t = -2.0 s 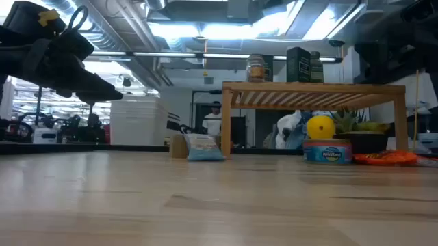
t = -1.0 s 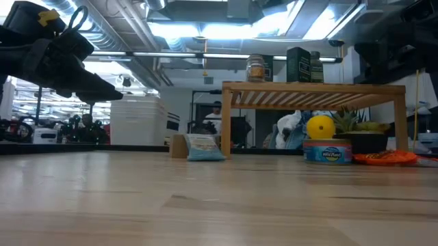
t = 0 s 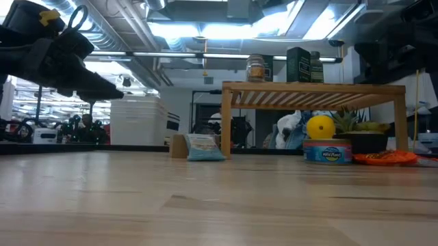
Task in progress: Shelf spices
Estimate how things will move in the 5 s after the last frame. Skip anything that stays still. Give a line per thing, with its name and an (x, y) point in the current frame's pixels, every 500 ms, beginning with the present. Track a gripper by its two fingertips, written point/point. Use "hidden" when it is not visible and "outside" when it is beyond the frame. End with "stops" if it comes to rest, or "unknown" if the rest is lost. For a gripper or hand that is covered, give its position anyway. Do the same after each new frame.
robot's left gripper: (123, 97)/(116, 90) (132, 72)/(131, 55) (134, 65)/(133, 50) (133, 47)/(123, 30) (177, 27)/(173, 21) (210, 64)/(215, 65) (212, 69)/(220, 67) (236, 76)/(244, 74) (241, 74)/(250, 74) (245, 73)/(254, 70) (244, 70)/(256, 65)
robot's right gripper: (391, 32)/(359, 50) (391, 32)/(359, 50) (391, 32)/(359, 50) (387, 33)/(357, 50) (369, 38)/(348, 54) (369, 42)/(348, 57) (369, 46)/(348, 61) stops

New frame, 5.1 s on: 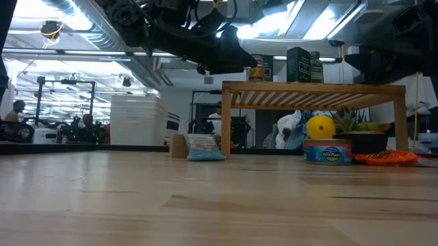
small corked glass jar with yellow label: (256, 68) (256, 68) (256, 68) (256, 68) (244, 68) (178, 66) (113, 63) (108, 97) (152, 127) (167, 131) (183, 135)
robot's left gripper: (244, 70)/(256, 65) (249, 74)/(262, 69) (252, 78)/(266, 73) (256, 79)/(265, 77) (255, 74)/(263, 73) (214, 37)/(221, 35) (116, 71)/(117, 66) (111, 113)/(104, 108) (162, 138)/(156, 140) (195, 122)/(190, 118) (193, 145)/(189, 138)

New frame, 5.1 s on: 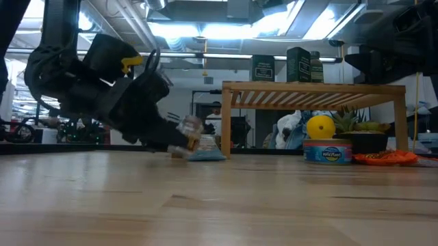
small corked glass jar with yellow label: (186, 136) (185, 143) stops
robot's left gripper: (189, 150)/(185, 144) (193, 163)/(191, 159) (202, 150)/(199, 147) (214, 121)/(213, 116) (229, 75)/(229, 58) (250, 80)/(255, 68) (251, 85)/(256, 75) (251, 85)/(256, 75) (251, 86)/(256, 76) (251, 86)/(256, 76) (251, 90)/(255, 80)
robot's right gripper: (369, 47)/(348, 61) (369, 46)/(348, 61) (369, 47)/(348, 61) (365, 49)/(346, 63) (366, 36)/(347, 52) (352, 28)/(350, 38) (354, 16)/(355, 20) (346, 24)/(352, 21) (354, 47)/(357, 43) (345, 46)/(347, 44) (326, 62)/(326, 67)

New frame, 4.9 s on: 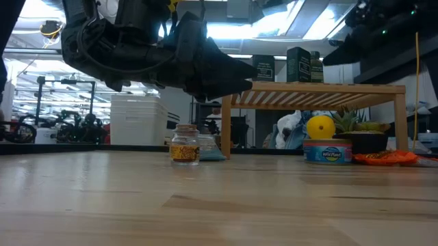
oregano jar with green label and lid: (315, 68) (315, 68) (315, 68) (315, 68) (312, 70) (310, 68) (327, 23) (367, 10) (372, 12) (368, 10) (361, 4)
robot's left gripper: (251, 86)/(256, 75) (249, 96)/(253, 88) (249, 96)/(253, 88) (250, 94)/(253, 87) (249, 96)/(253, 89) (249, 96)/(253, 88) (249, 73)/(255, 64) (222, 40)/(221, 30) (192, 42)/(192, 36) (171, 31)/(173, 25) (166, 27)/(168, 20)
robot's right gripper: (326, 60)/(327, 64) (327, 60)/(324, 67) (327, 64)/(325, 71) (325, 63)/(321, 71) (309, 81)/(306, 85) (308, 78)/(306, 81) (328, 27)/(326, 32) (375, 3)/(364, 16) (384, 4)/(372, 19) (375, 2)/(365, 17) outside

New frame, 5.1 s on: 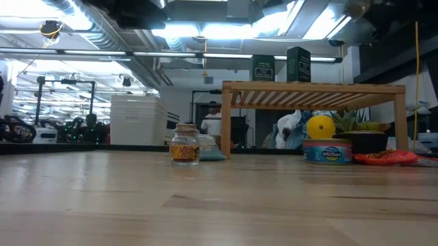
oregano jar with green label and lid: (359, 3) (338, 7) (319, 14) (299, 30) (275, 59) (253, 95) (241, 118) (235, 124) (227, 126) (219, 127) (218, 128)
robot's left gripper: (166, 28)/(168, 21) (166, 29)/(168, 22) (160, 45)/(162, 39) (156, 65)/(158, 61) (156, 64)/(156, 58) (157, 55)/(155, 48) (155, 51)/(152, 42) stops
robot's right gripper: outside/(357, 6) (341, 1)/(329, 16) (320, 24)/(311, 36) (296, 37)/(288, 50) (268, 67)/(264, 78) (244, 111)/(243, 116) (224, 123)/(226, 127) (230, 142)/(233, 142) (229, 143)/(232, 142) (205, 140)/(214, 136) (207, 143)/(214, 138)

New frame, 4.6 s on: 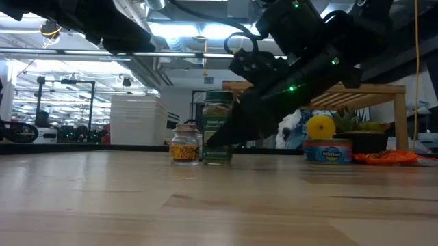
robot's left gripper: (155, 49)/(151, 39) (154, 52)/(151, 41) (150, 61)/(146, 52) (143, 73)/(137, 68) (141, 75)/(135, 71) stops
robot's right gripper: (205, 140)/(213, 136) (207, 143)/(214, 138) (207, 142)/(214, 138) (206, 140)/(215, 136) (204, 139)/(212, 137) (202, 141)/(209, 142) (200, 140)/(209, 145) (205, 112)/(212, 117) (217, 75)/(223, 84) (242, 38)/(247, 50) (273, 9)/(272, 24)

